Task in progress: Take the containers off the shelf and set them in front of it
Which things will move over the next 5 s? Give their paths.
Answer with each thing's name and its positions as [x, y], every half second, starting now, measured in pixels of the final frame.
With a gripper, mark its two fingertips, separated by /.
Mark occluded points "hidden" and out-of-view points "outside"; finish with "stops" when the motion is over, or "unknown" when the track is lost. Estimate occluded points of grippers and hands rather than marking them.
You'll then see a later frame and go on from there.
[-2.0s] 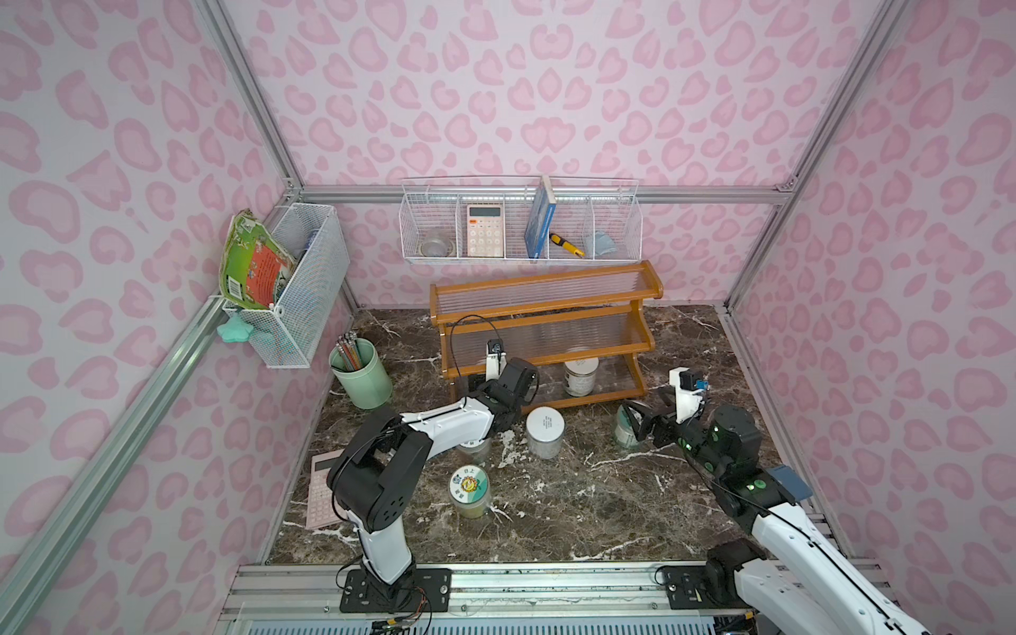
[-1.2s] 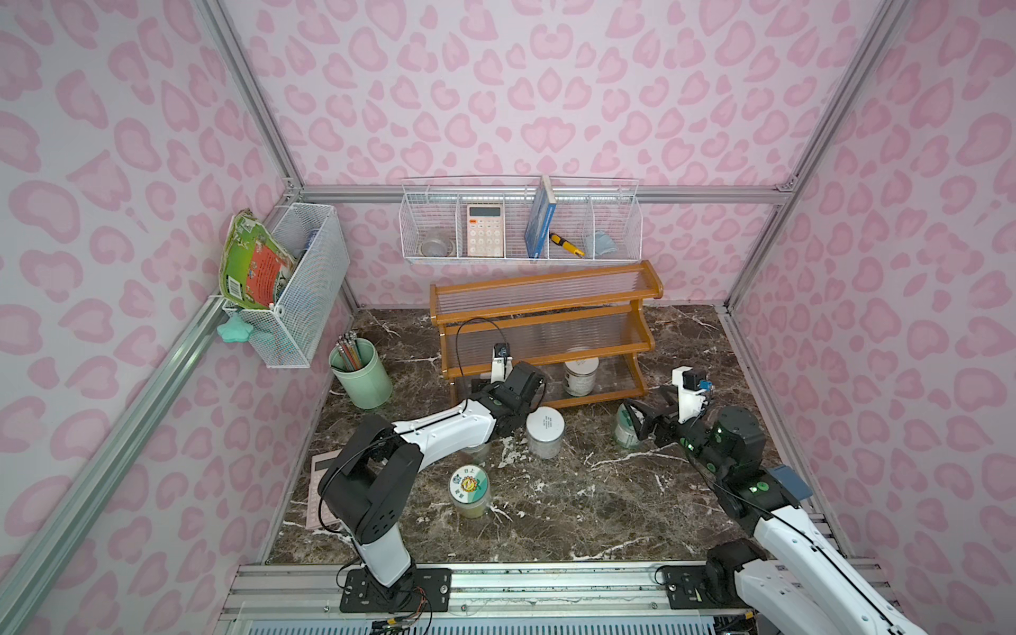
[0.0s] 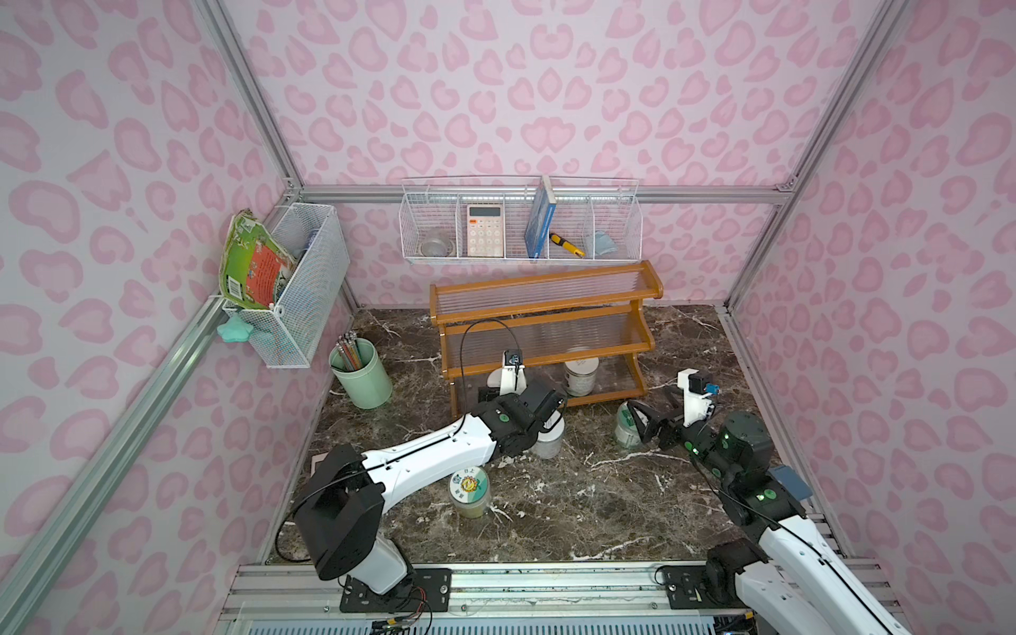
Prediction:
white-lidded clear container: [506, 391] [521, 401] [541, 429] [555, 458] [559, 474] [558, 481] [556, 484] [554, 486] hidden [552, 487] [552, 487]
robot's left gripper: [488, 388]/[526, 388] [499, 395]/[539, 397] [524, 420]/[566, 429] [538, 455]/[580, 466] [541, 473]/[581, 484] [539, 478]/[579, 485] [532, 478]/[577, 484] [524, 466]/[573, 472] [485, 421]/[534, 427] [455, 408]/[502, 408] [450, 409]/[495, 407]
robot's right gripper: [629, 402]/[663, 389] [630, 401]/[664, 387] [631, 402]/[665, 388] [635, 401]/[670, 388] [633, 403]/[668, 390] [634, 404]/[668, 391] [633, 404]/[667, 391] [623, 402]/[655, 390] [600, 387]/[631, 374] [575, 386]/[605, 369] [565, 375]/[596, 358]

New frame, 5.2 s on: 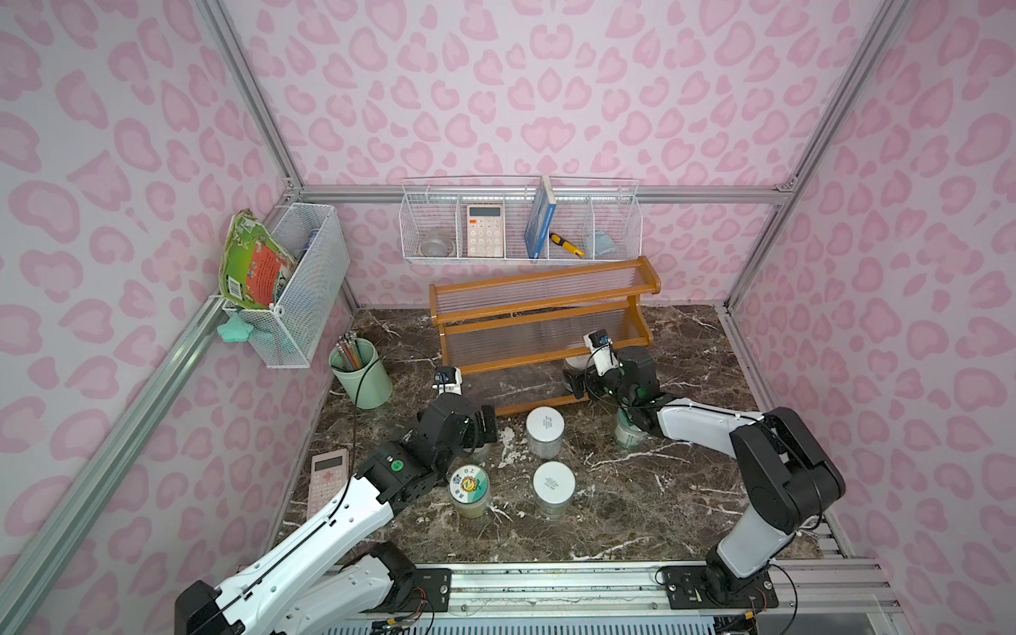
white-lidded clear container: [578, 367] [579, 367] [585, 367] [587, 362] [587, 360] [587, 360] [587, 361] [586, 362] [587, 367] [597, 387] [612, 411]
robot's right gripper: [564, 372]/[595, 356] [564, 368]/[595, 354] [567, 374]/[599, 360] [575, 374]/[610, 359] [584, 371]/[618, 360] [577, 370]/[610, 359] [573, 357]/[606, 347] [573, 356]/[599, 347] [572, 367]/[601, 356] [579, 383]/[608, 369] [594, 412]/[626, 395]

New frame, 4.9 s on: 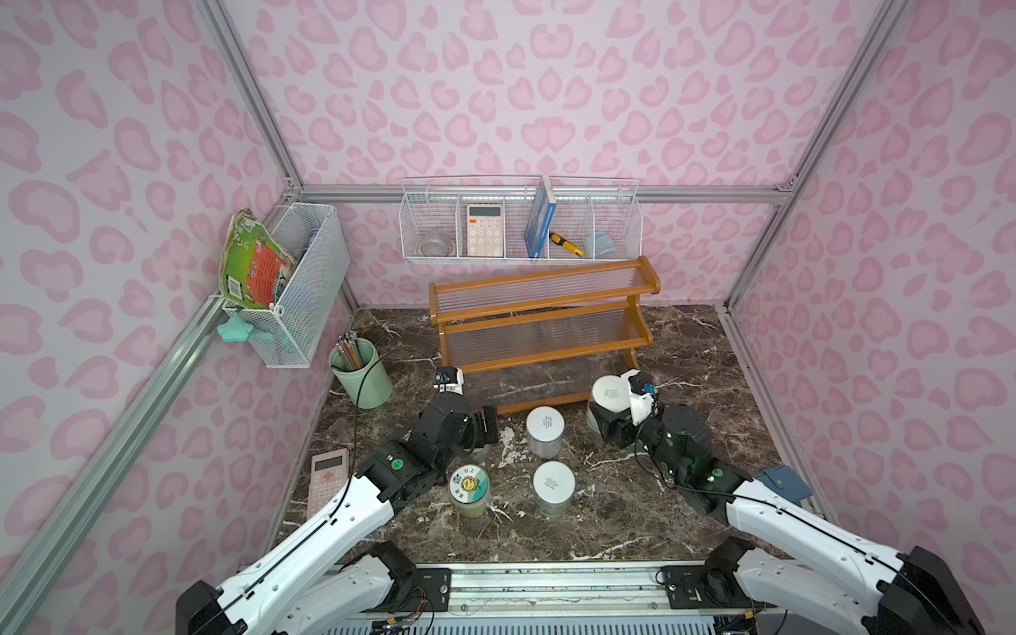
white-lidded clear container: [608, 405] [627, 438] [641, 460] [647, 464] [646, 468] stops
robot's left gripper: [452, 412]/[496, 410] [454, 413]/[498, 410] [456, 412]/[500, 409] [455, 411]/[499, 408] [451, 413]/[495, 410] [449, 413]/[493, 410] [444, 407]/[490, 405] [413, 392]/[460, 387] [404, 392]/[448, 387] [384, 396]/[424, 390] [376, 402]/[416, 392]
robot's right gripper: [591, 404]/[622, 388] [608, 437]/[642, 423] [626, 455]/[662, 451] [632, 457]/[669, 458] [629, 459]/[669, 461] [630, 457]/[673, 460] [638, 417]/[685, 419] [663, 353]/[708, 351] [669, 380]/[709, 383] [675, 388]/[716, 392] [679, 389]/[722, 393]

